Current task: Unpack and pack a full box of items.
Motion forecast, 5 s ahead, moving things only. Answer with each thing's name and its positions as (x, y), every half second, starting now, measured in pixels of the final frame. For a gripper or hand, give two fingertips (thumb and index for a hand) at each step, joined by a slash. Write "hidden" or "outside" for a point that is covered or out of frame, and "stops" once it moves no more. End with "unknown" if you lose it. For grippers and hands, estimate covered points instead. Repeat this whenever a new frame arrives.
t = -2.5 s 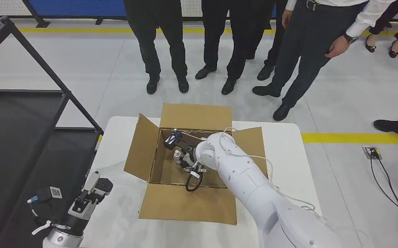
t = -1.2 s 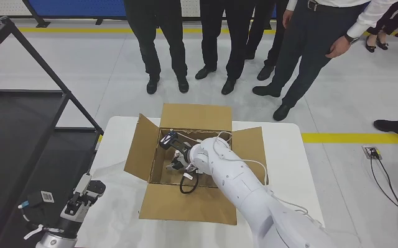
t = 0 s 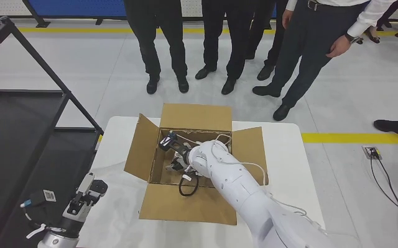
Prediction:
small white bottle: (178, 158) (177, 157) (177, 157) hidden hidden hidden (228, 148) (285, 156) (297, 164) (296, 164) (293, 165)
robot's left gripper: (100, 182)/(89, 174) (99, 183)/(88, 175) (99, 182)/(89, 174) (108, 178)/(99, 170) (111, 177)/(103, 169) (110, 177)/(103, 169) (112, 178)/(107, 171) (117, 175)/(113, 169) stops
robot's right gripper: (165, 170)/(187, 147) (168, 168)/(185, 149) (171, 157)/(176, 152) (163, 154)/(167, 148) (183, 164)/(189, 156) (188, 165)/(194, 157) (223, 148)/(232, 143) (284, 156)/(294, 154) (295, 163)/(303, 163) (290, 163)/(298, 162) (292, 162)/(299, 163)

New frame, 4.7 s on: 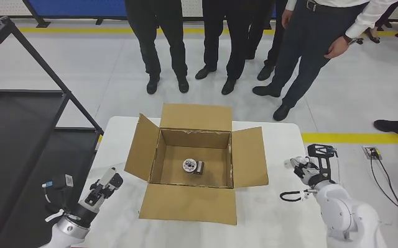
hand (bystander with round watch) on the right: (327, 50)/(324, 56) (327, 50)/(324, 56) (327, 50)/(324, 56) (327, 50)/(324, 56) (327, 50)/(324, 56) (326, 50)/(323, 56) (325, 51)/(322, 57) (324, 54)/(319, 60) (323, 56)/(319, 62) (324, 58)/(320, 64) (321, 54)/(317, 60)
robot's left gripper: (117, 175)/(113, 169) (117, 175)/(113, 169) (117, 175)/(113, 169) (117, 175)/(113, 169) (110, 174)/(104, 168) (110, 180)/(103, 175) (110, 180)/(103, 175) (109, 181)/(103, 176) (102, 183)/(93, 178) (105, 181)/(97, 175) (105, 181)/(97, 175)
robot's right gripper: (293, 160)/(301, 160) (290, 163)/(298, 164) (286, 165)/(293, 166) (279, 161)/(311, 163) (273, 151)/(316, 141) (217, 161)/(250, 134) (209, 157)/(239, 132) (201, 155)/(225, 127) (198, 167)/(209, 136) (195, 172)/(205, 141) (193, 175)/(203, 144)

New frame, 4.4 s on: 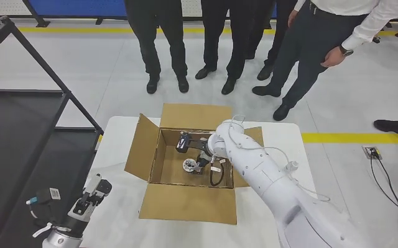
hand (bystander with round watch) on the right: (325, 58)/(321, 64) (322, 54)/(318, 61) (318, 51)/(315, 57) (315, 50)/(312, 56) (311, 50)/(308, 56) (305, 57)/(302, 63) (297, 62)/(293, 69) (282, 61)/(279, 67) (271, 62)/(269, 68) (265, 66)/(263, 73) (259, 70)/(257, 77)
hand (bystander with round watch) on the left: (292, 23)/(290, 28) (284, 24)/(282, 29) (277, 24)/(275, 29) (273, 25)/(271, 30) (269, 26)/(267, 31) (264, 26)/(262, 31) (256, 27)/(253, 32) (240, 28)/(239, 33) (231, 30)/(230, 35) (224, 31)/(223, 36) (216, 32)/(215, 37)
robot's left gripper: (104, 181)/(97, 175) (105, 181)/(97, 175) (104, 183)/(97, 177) (106, 183)/(99, 178) (106, 184)/(99, 178) (106, 184)/(99, 179) (104, 185)/(97, 180) (104, 184)/(97, 178) (105, 183)/(98, 177) (109, 181)/(104, 175) (110, 179)/(106, 174)
robot's right gripper: (195, 172)/(205, 142) (194, 172)/(205, 142) (194, 179)/(201, 148) (194, 183)/(203, 153) (194, 183)/(203, 153) (193, 183)/(203, 153) (192, 186)/(202, 156) (195, 180)/(199, 167) (196, 177)/(201, 164) (198, 169)/(202, 156) (196, 169)/(199, 155)

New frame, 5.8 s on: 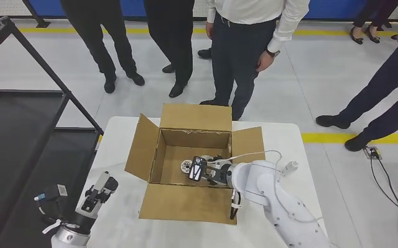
shiny metal can: (205, 163) (208, 161) (230, 169) (280, 182) (288, 187) (282, 186) (275, 185) (274, 183) (273, 183) stops
hand (bystander with round watch) on the right: (258, 64)/(256, 71) (259, 61)/(258, 68) (261, 61)/(259, 67) (261, 60)/(259, 67) (261, 61)/(260, 68) (259, 63)/(258, 69) (258, 64)/(256, 70) (256, 66)/(254, 72) (241, 72)/(241, 78) (192, 70)/(194, 77) (125, 64)/(130, 70)
robot's left gripper: (111, 178)/(105, 173) (109, 179)/(102, 174) (118, 178)/(114, 174) (124, 177)/(122, 173) (121, 174)/(117, 169) (119, 173)/(115, 167) (119, 173)/(115, 167) (120, 172)/(116, 165) stops
robot's right gripper: (200, 175)/(204, 159) (198, 172)/(204, 155) (225, 177)/(236, 160) (273, 190)/(288, 177) (282, 193)/(297, 183) (278, 191)/(292, 184) (271, 188)/(282, 181) (269, 188)/(280, 180) (268, 188)/(278, 180) (266, 190)/(281, 179) (264, 196)/(287, 177)

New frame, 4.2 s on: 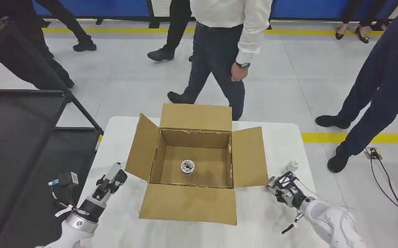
hand (bystander with round watch) on the right: (232, 74)/(232, 81) (165, 68)/(168, 74) (98, 61)/(104, 67) outside outside outside outside outside outside outside outside
robot's left gripper: (120, 171)/(118, 164) (120, 171)/(117, 164) (119, 171)/(117, 164) (119, 170)/(117, 162) (119, 169)/(116, 162) (119, 169)/(117, 162) (118, 171)/(116, 164) (116, 173)/(112, 166) (115, 174)/(112, 167) (113, 176)/(109, 169) (104, 180)/(97, 173)
robot's right gripper: (268, 188)/(278, 180) (264, 194)/(286, 177) (264, 195)/(287, 176) (267, 196)/(291, 175) (271, 195)/(297, 172) (269, 186)/(298, 163) (264, 176)/(296, 152) (267, 157)/(306, 140) (257, 155)/(294, 135) (235, 145)/(268, 119) (193, 147)/(214, 117)

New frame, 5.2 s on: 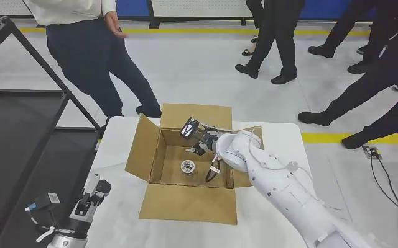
jar with patterned white lid: (187, 167) (187, 167) (187, 167) (187, 167) (187, 167) (187, 167) (187, 167) (187, 167) (183, 164) (178, 161) (205, 157)
robot's right gripper: (186, 153)/(205, 124) (186, 153)/(206, 124) (178, 170)/(193, 140) (177, 179)/(193, 152) (177, 178)/(195, 153) (177, 178)/(195, 153) (178, 177)/(197, 153) (179, 176)/(193, 158) (176, 162)/(184, 152) (173, 166)/(180, 153) (194, 164)/(204, 150)

